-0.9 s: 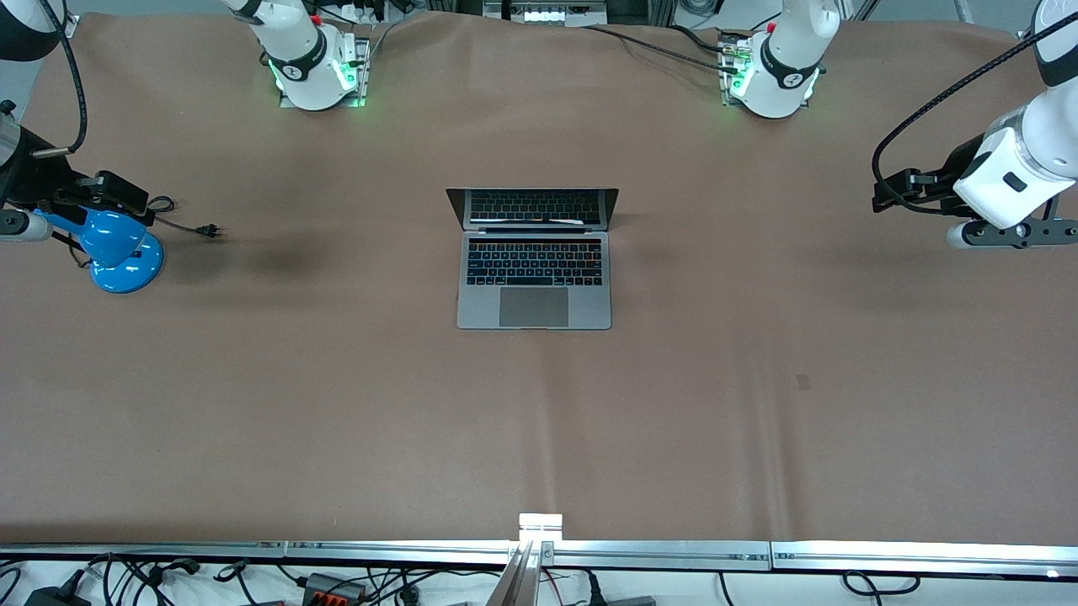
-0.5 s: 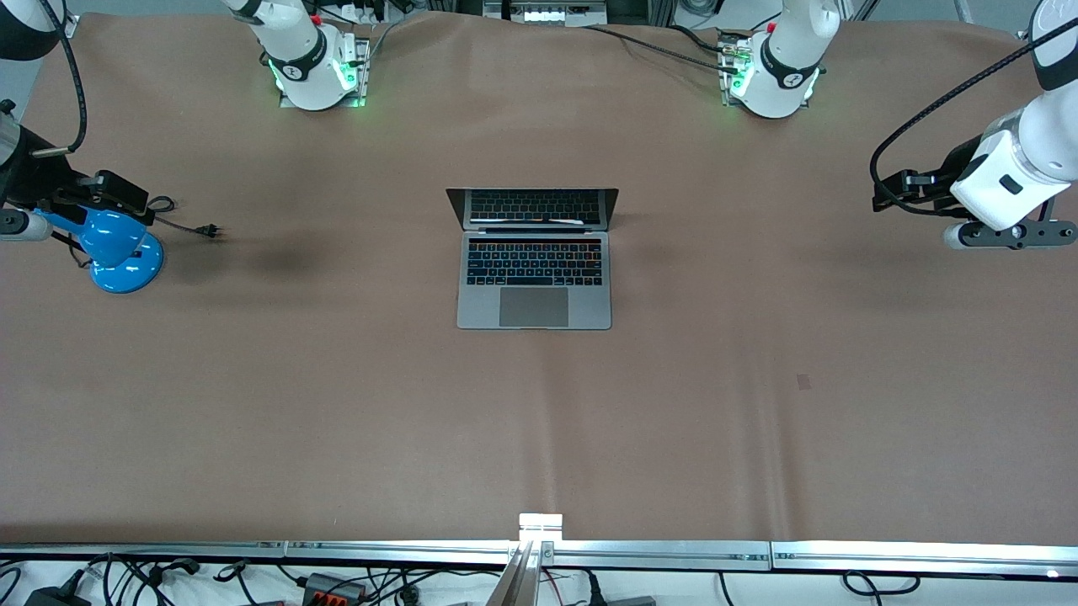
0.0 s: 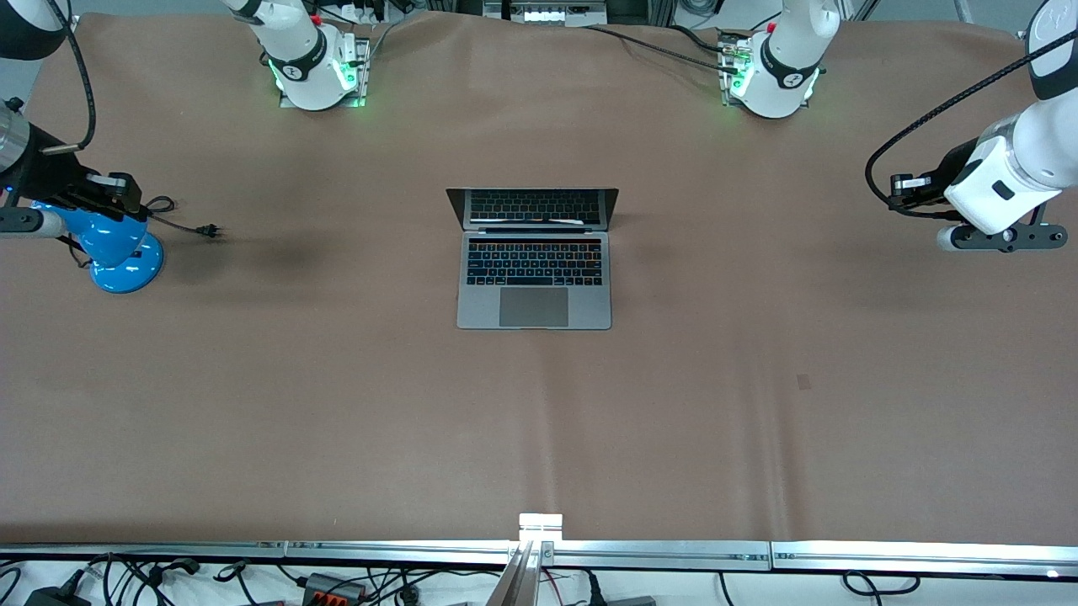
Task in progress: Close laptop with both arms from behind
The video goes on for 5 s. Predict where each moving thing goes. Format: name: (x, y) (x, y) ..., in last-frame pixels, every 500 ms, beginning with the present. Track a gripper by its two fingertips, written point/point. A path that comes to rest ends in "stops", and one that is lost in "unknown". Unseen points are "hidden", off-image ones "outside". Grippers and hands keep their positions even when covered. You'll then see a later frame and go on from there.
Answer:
robot's left gripper: (888, 204)/(904, 204) (799, 194)/(800, 194) (669, 182)/(669, 182) (607, 165)/(608, 165) (603, 178)/(604, 178) (598, 194)/(598, 194) (600, 230)/(601, 230) (596, 260)/(596, 260) (592, 272)/(592, 272) (608, 275)/(609, 275) (740, 256)/(748, 256)
robot's right gripper: (123, 216)/(145, 217) (162, 208)/(163, 208) (302, 185)/(302, 185) (414, 162)/(414, 162) (456, 161)/(457, 161) (463, 195)/(464, 195) (467, 226)/(467, 226) (469, 265)/(470, 265) (472, 287)/(473, 287) (470, 290)/(471, 290) (429, 307)/(430, 307)

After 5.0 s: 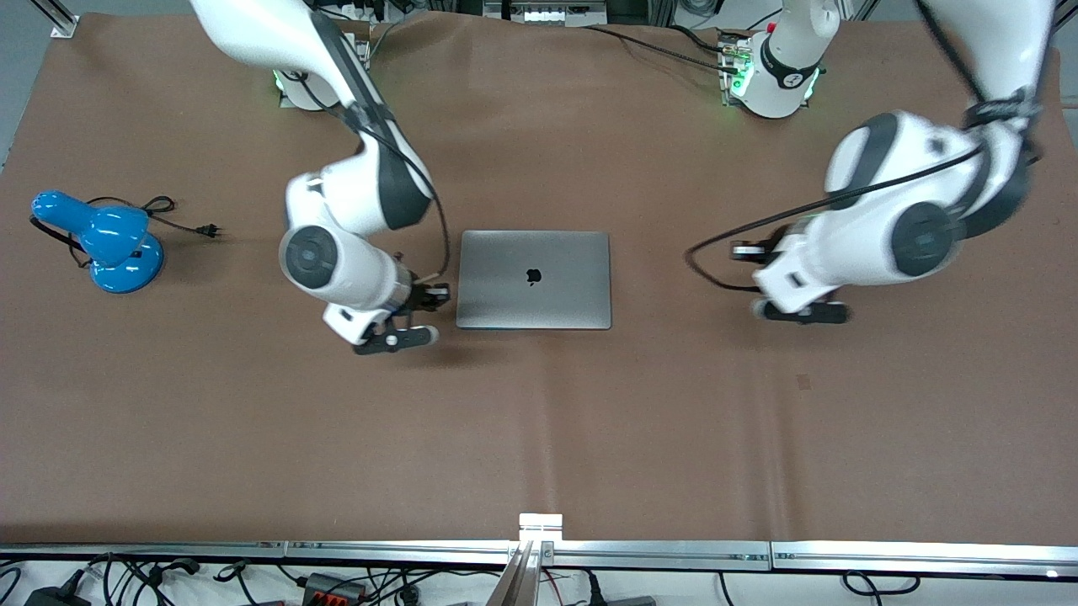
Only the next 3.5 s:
robot's left gripper: (743, 256)/(750, 256) (895, 232)/(942, 225) (873, 227)/(932, 220) (885, 229)/(946, 223) stops
robot's right gripper: (428, 307)/(429, 307) (312, 281)/(313, 281) (195, 291)/(236, 290) (118, 303)/(180, 304) (74, 289)/(140, 291) (78, 274)/(143, 275) (96, 227)/(158, 227) (96, 213)/(158, 213)

